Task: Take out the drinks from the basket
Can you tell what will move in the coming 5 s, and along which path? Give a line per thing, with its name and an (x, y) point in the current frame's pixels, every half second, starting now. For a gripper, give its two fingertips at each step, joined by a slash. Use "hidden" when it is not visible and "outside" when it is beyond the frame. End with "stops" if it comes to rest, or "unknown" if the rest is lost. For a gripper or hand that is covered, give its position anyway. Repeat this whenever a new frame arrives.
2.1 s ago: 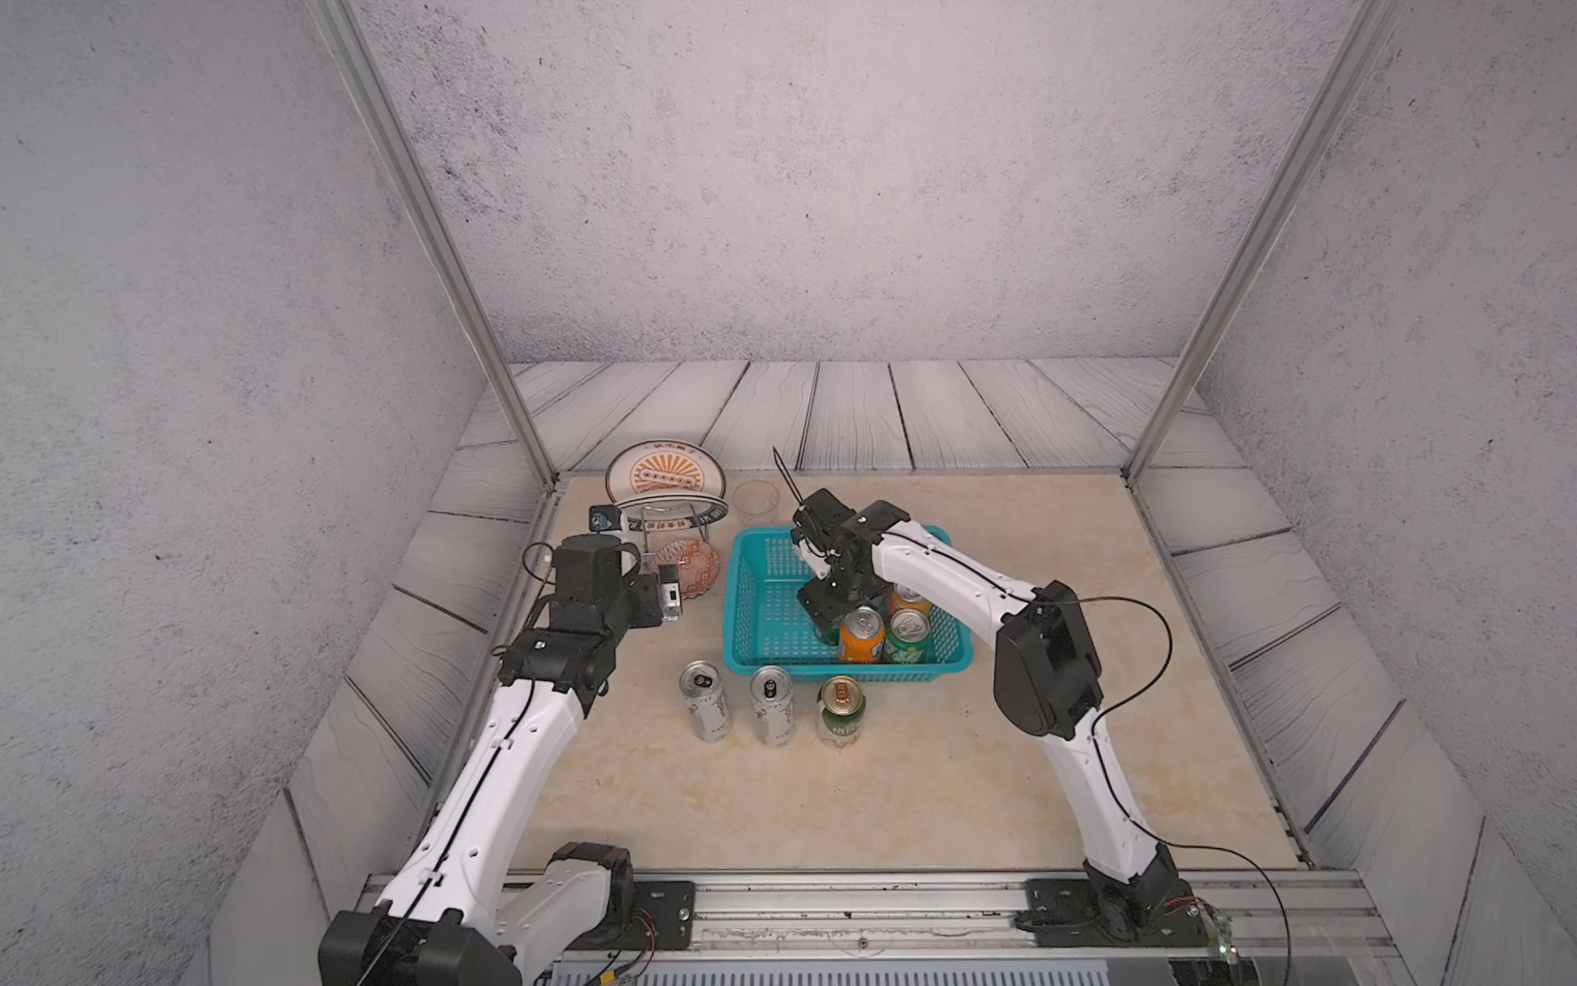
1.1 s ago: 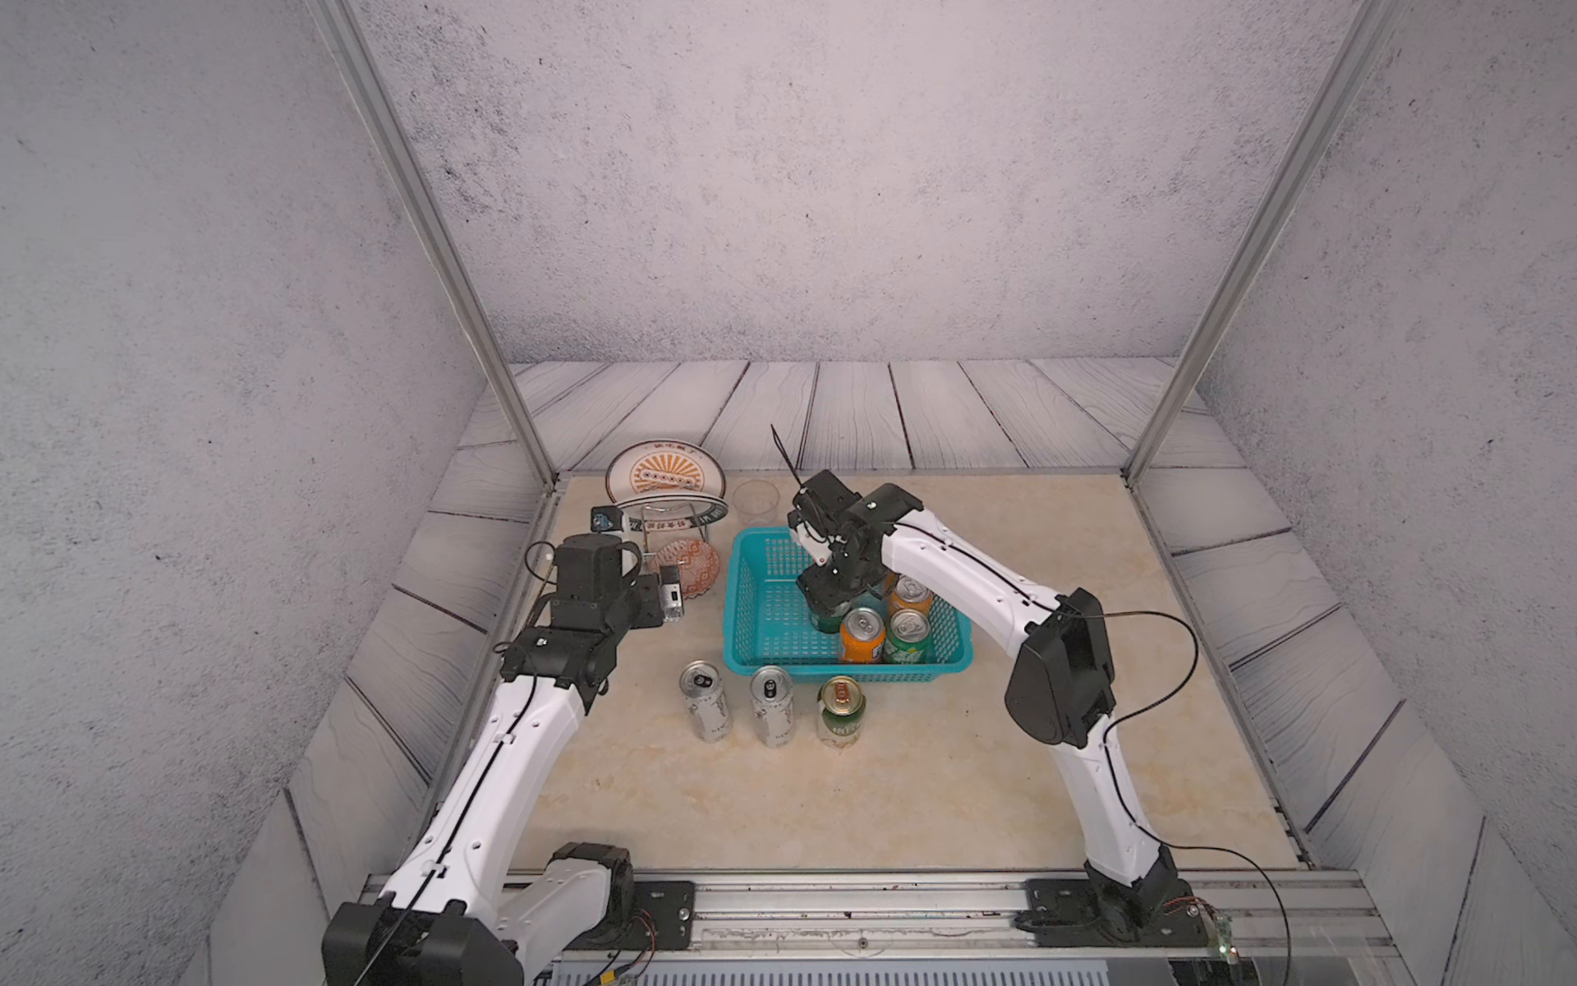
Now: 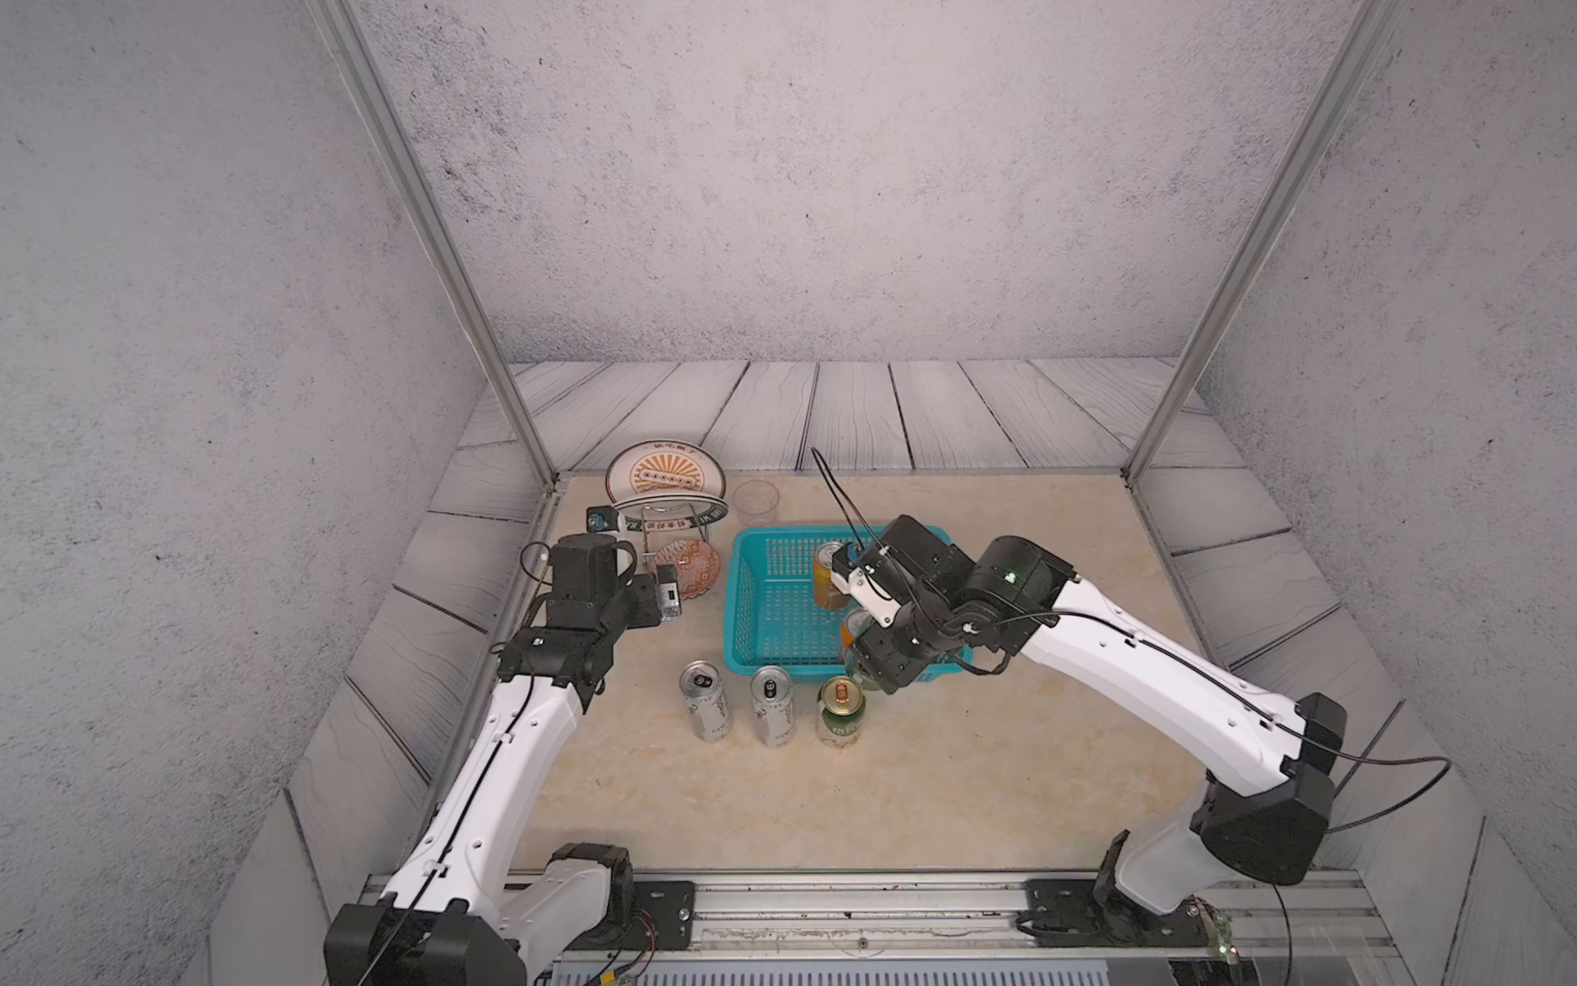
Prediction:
green soda can: (872, 663) (902, 698) (909, 717) stops
robot's right gripper: (861, 665)/(899, 630) (891, 700)/(931, 670) (895, 723)/(937, 698) (891, 723)/(933, 700) (886, 729)/(927, 706) (883, 727)/(924, 706) (883, 728)/(926, 705) (881, 717)/(932, 690) (871, 672)/(931, 638) (853, 608)/(911, 578) (822, 572)/(874, 544)

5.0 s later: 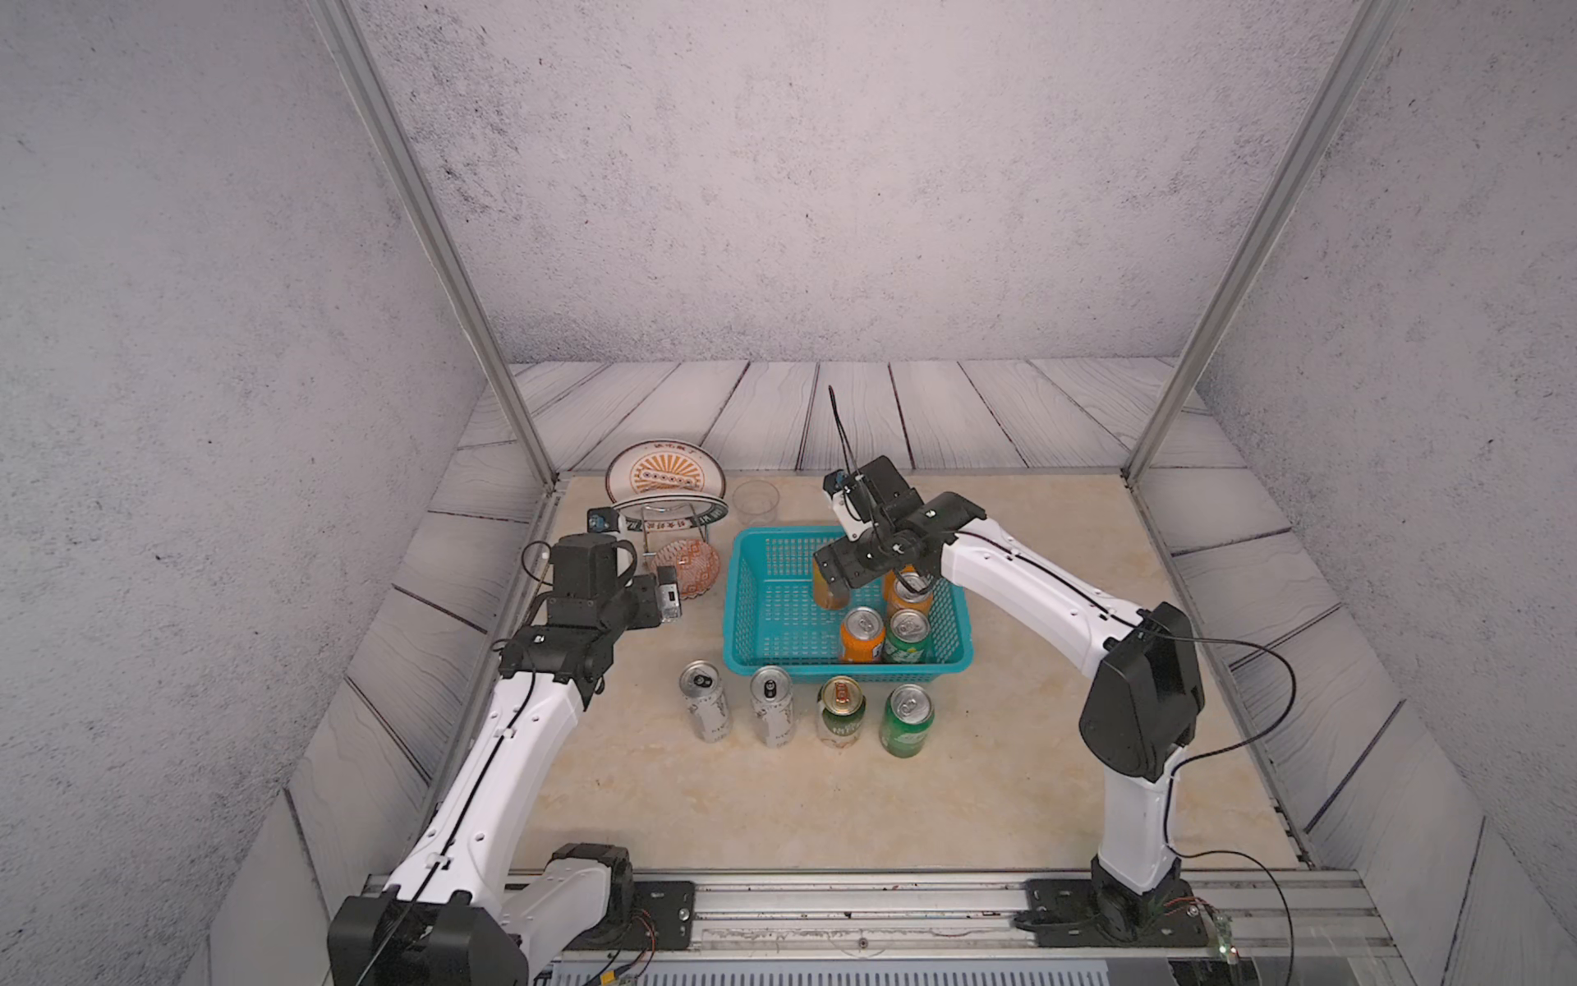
yellow-orange soda can: (833, 574) (833, 574) (833, 575) (833, 576) (838, 579) (863, 571) (897, 579) (950, 621) (995, 665) (989, 699) (978, 708)
robot's right gripper: (822, 572)/(875, 544) (810, 580)/(858, 555) (810, 581)/(851, 559) (813, 575)/(846, 556) (818, 578)/(852, 559) (834, 558)/(872, 538) (887, 555)/(930, 533) (952, 591)/(1001, 572) (985, 662)/(1035, 648) (975, 691)/(1023, 679) (959, 701)/(1005, 689)

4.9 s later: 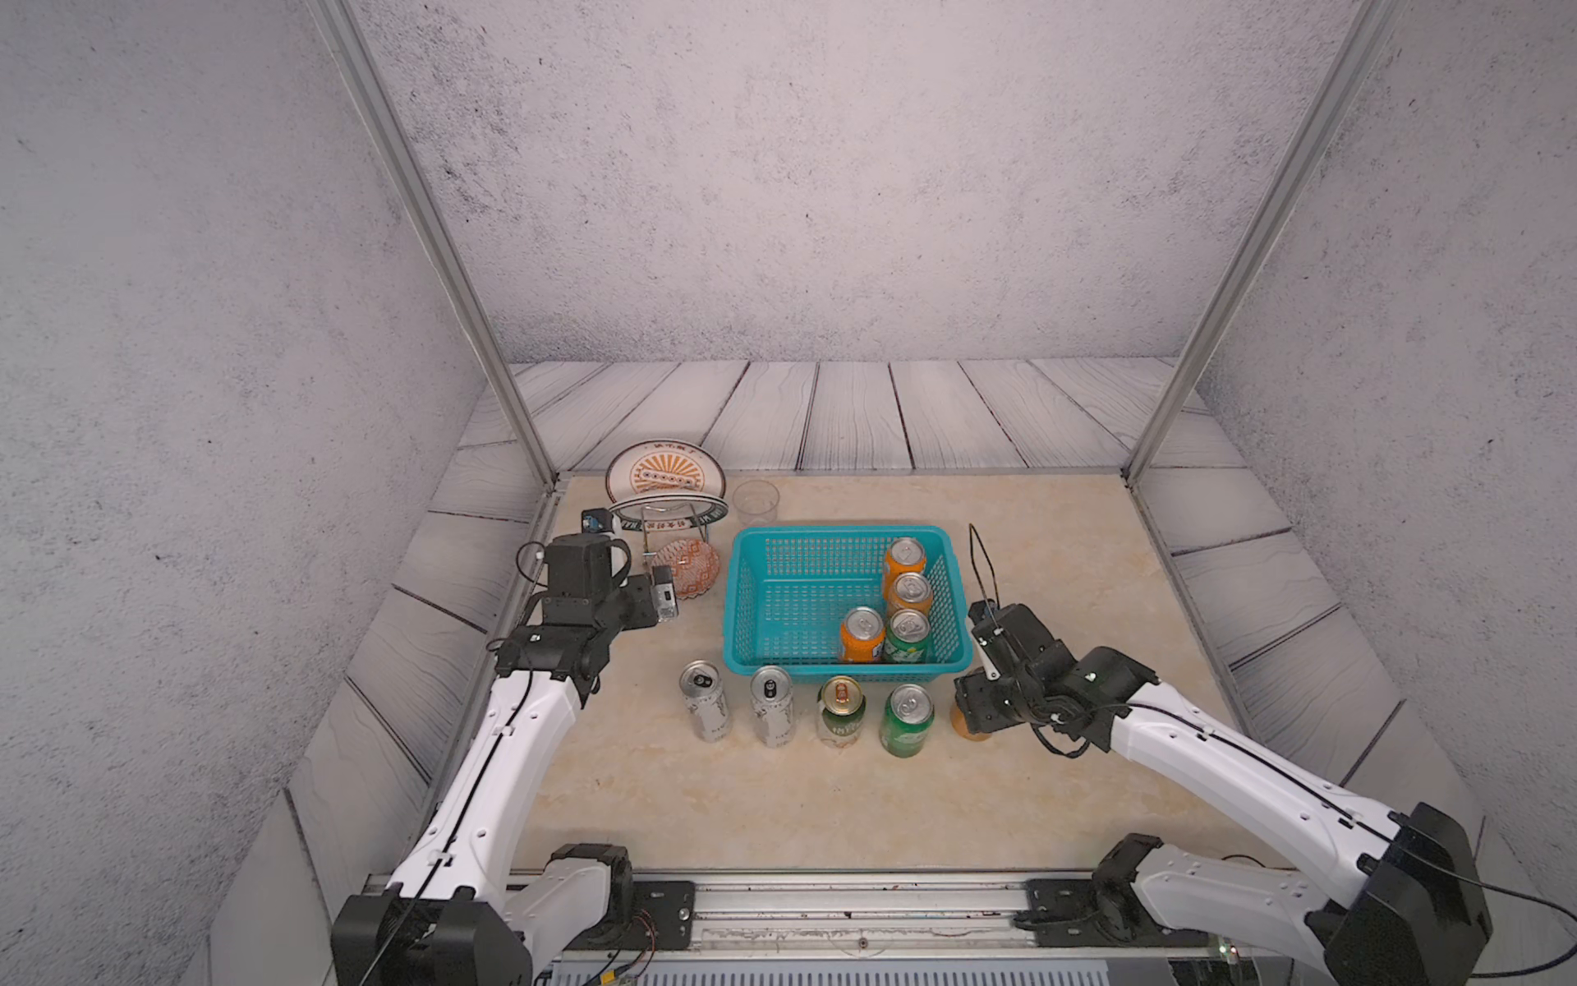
robot's left gripper: (602, 589)/(669, 579) (602, 588)/(668, 579) (602, 588)/(668, 579) (604, 588)/(670, 579) (620, 583)/(684, 574) (655, 561)/(714, 561) (751, 567)/(809, 592) (830, 590)/(880, 630) (839, 610)/(884, 652) (847, 624)/(880, 655) (843, 624)/(876, 654)
robot's right gripper: (961, 700)/(1006, 688) (954, 704)/(999, 694) (953, 705)/(999, 695) (954, 707)/(1005, 696) (967, 678)/(1036, 666) (1008, 650)/(1082, 648) (1035, 641)/(1108, 648) stops

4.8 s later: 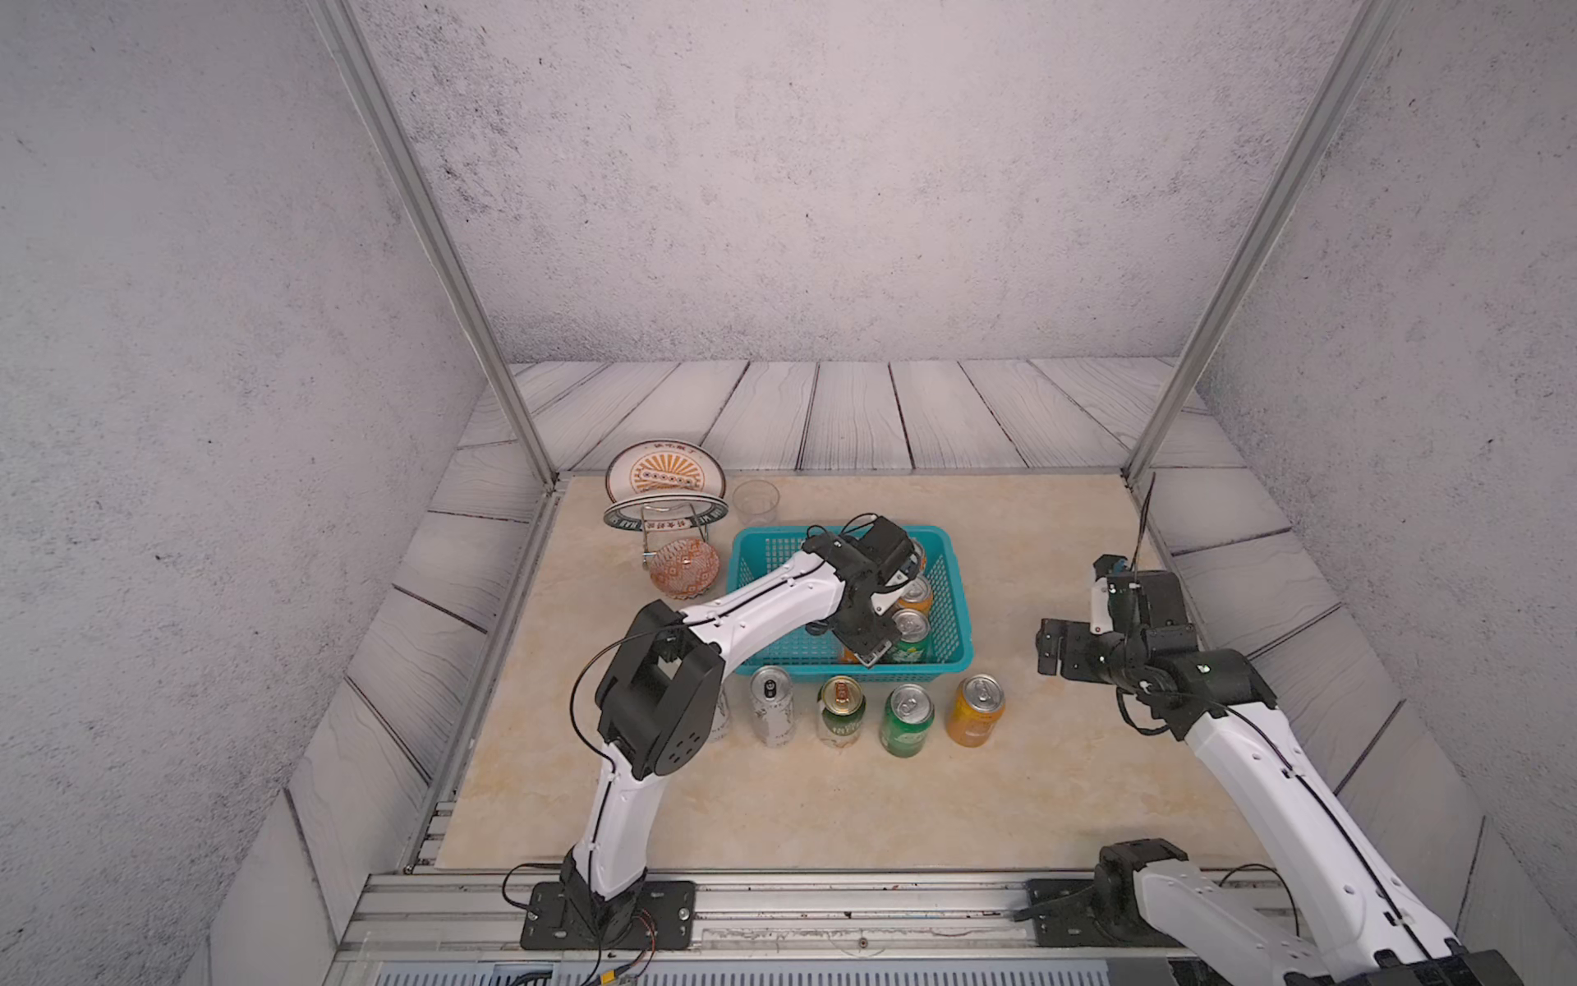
orange soda can: (857, 636) (855, 626) (833, 604) (769, 631) (741, 696) (727, 748) (734, 773) stops
robot's left gripper: (847, 625)/(879, 655) (837, 603)/(873, 634) (804, 577)/(847, 608) (732, 609)/(781, 638) (695, 681)/(744, 707) (693, 733)/(741, 755) (702, 763)/(751, 780) (710, 765)/(759, 780) (713, 766)/(762, 781) (712, 764)/(767, 780) (708, 725)/(773, 745)

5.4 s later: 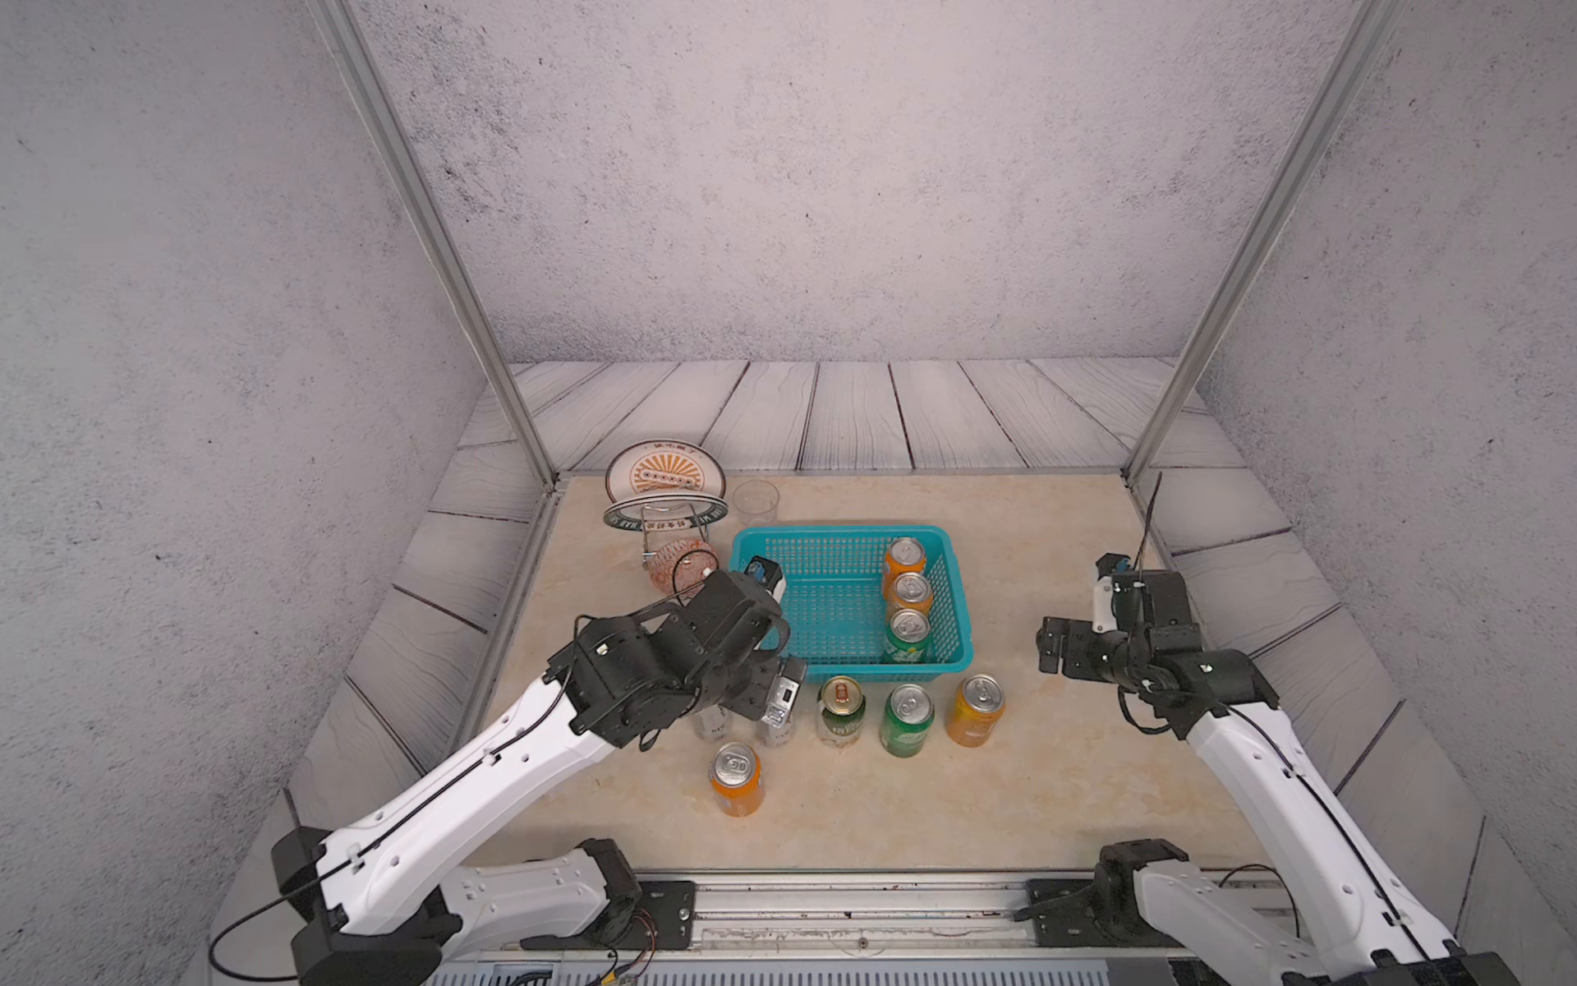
green soda can: (907, 638) (907, 638) (907, 638) (907, 638) (907, 638) (904, 638) (889, 635) (867, 629) (816, 651) (825, 712) (819, 747)
robot's left gripper: (726, 649)/(797, 680) (827, 586)/(889, 625) (877, 584)/(935, 620) (887, 604)/(941, 638) (889, 623)/(935, 651) (892, 626)/(930, 649) (881, 607)/(922, 631) (850, 604)/(894, 629) (798, 616)/(845, 643) (807, 679)/(851, 713) (805, 716)/(849, 749)

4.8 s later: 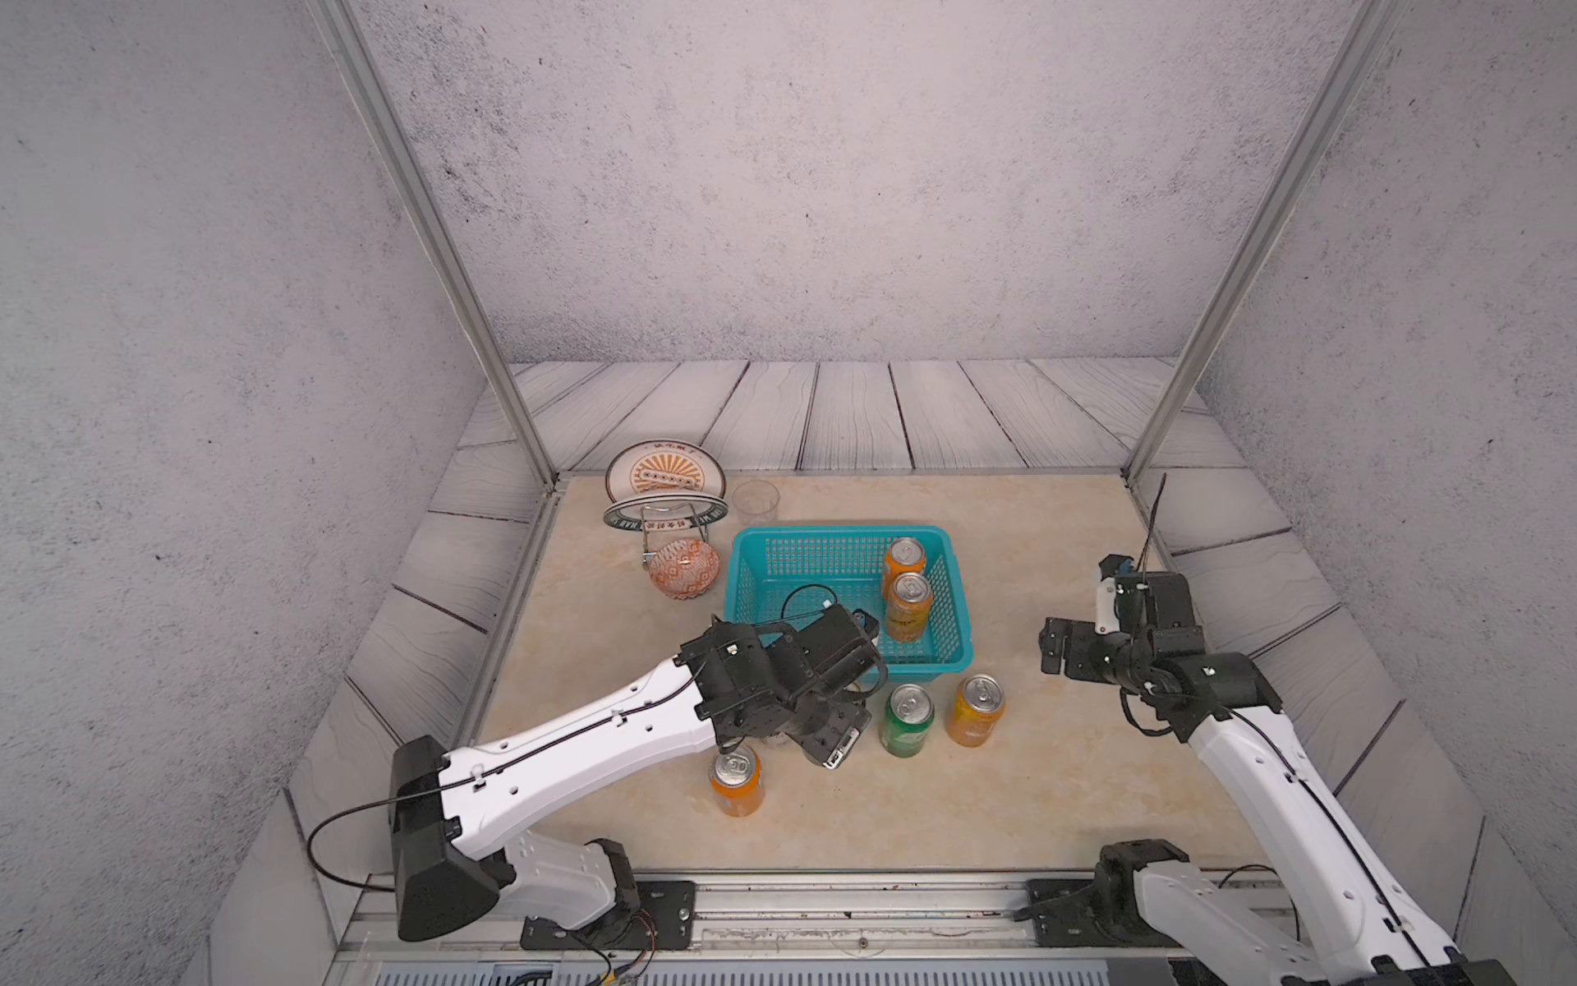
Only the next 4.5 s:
green soda can: (823, 735) (813, 767) stops
robot's left gripper: (809, 700)/(852, 734) (797, 739)/(841, 769) (802, 751)/(846, 777) (801, 755)/(844, 781) (802, 756)/(845, 782) (800, 751)/(849, 781) (803, 723)/(860, 758) (819, 633)/(883, 670) (863, 598)/(921, 632) (884, 586)/(941, 615)

